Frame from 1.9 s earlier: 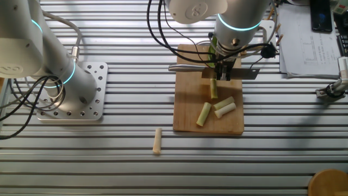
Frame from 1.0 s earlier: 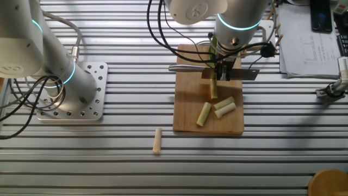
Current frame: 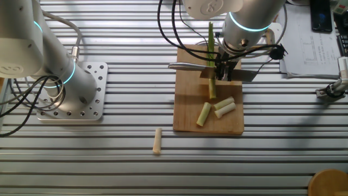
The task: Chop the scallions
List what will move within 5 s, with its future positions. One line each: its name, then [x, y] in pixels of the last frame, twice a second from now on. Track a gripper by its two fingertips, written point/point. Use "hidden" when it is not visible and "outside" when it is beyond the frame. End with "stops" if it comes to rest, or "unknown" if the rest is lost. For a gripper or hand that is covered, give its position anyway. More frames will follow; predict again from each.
steel cleaver knife: [216, 72] [214, 72] [213, 73] [212, 72] [209, 73] [208, 74] [209, 75] [211, 76] [212, 78] [215, 78] [216, 78]
gripper: [218, 77]/[218, 77] [216, 77]/[216, 77] [216, 78]/[216, 78] [214, 77]/[214, 77] [212, 76]/[212, 77] [211, 78]/[211, 79] [212, 78]/[212, 78] [213, 80]/[213, 80] [213, 83]/[213, 83] [218, 82]/[218, 83] [218, 83]/[218, 83]

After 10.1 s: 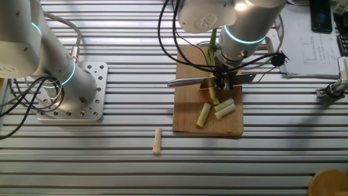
steel cleaver knife: [214, 81] [217, 80] [219, 78] [220, 74] [220, 71] [220, 65] [219, 53] [213, 53] [208, 53] [207, 52] [206, 51]
scallion with green leaves: [212, 63] [212, 59] [212, 56] stops
gripper: [217, 85]/[217, 85] [216, 84]/[216, 85] [221, 82]/[221, 83] [224, 81]/[224, 81] [224, 77]/[224, 77] [223, 69]/[223, 69] [220, 57]/[220, 57] [217, 53]/[217, 53] [211, 58]/[211, 58] [209, 57]/[209, 58] [209, 56]/[209, 56]

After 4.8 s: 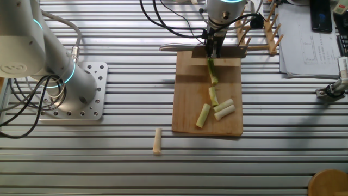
steel cleaver knife: [207, 51] [206, 51] [205, 55] [204, 58] [202, 62] [201, 66] [199, 70] [200, 75] [199, 78] [199, 77] [198, 67]
scallion with green leaves: [210, 56] [210, 56] [210, 56] [210, 56] [210, 56] [210, 58] [210, 60] [210, 62] [209, 66] [208, 68] [208, 68]
yellow-green scallion piece: [213, 96] [213, 96] [213, 96] [213, 96] [213, 96] [213, 97] [213, 98] [213, 100] [213, 103] stops
green scallion piece: [213, 73] [213, 73] [212, 74] [212, 74] [212, 75] [212, 76] [212, 78] [213, 80] [213, 83] stops
gripper: [209, 56]/[209, 56] [209, 56]/[209, 56] [208, 56]/[208, 57] [206, 61]/[206, 62] [205, 66]/[205, 66] [202, 72]/[203, 72] [202, 75]/[202, 75] [202, 80]/[202, 80] [202, 83]/[202, 83] [202, 81]/[202, 81] [201, 71]/[201, 71]

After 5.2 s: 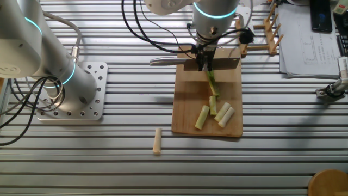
steel cleaver knife: [198, 64] [199, 64] [198, 67] [199, 68] [201, 68] [206, 68] stops
gripper: [201, 68]/[201, 68] [202, 69]/[202, 70] [203, 71]/[203, 72] [202, 72]/[202, 73] [204, 72]/[204, 72] [209, 72]/[209, 72] [211, 74]/[211, 74] stops

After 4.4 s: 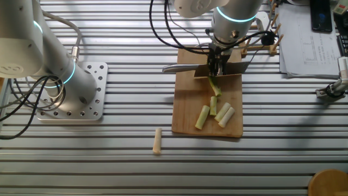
steel cleaver knife: [209, 69] [208, 70] [207, 71] [205, 71] [203, 72] [201, 72] [199, 73] [200, 73] [201, 71] [202, 65] [207, 63]
scallion with green leaves: [209, 69] [208, 69] [207, 68] [205, 68] [203, 67] [202, 66] [202, 64] [201, 61] stops
gripper: [212, 73]/[212, 74] [213, 74]/[213, 74] [212, 74]/[212, 74] [207, 76]/[207, 76] [205, 76]/[205, 76] [204, 76]/[204, 76] [202, 76]/[202, 77] [203, 76]/[203, 76] [203, 75]/[203, 75] [203, 69]/[203, 69] [209, 67]/[209, 67]

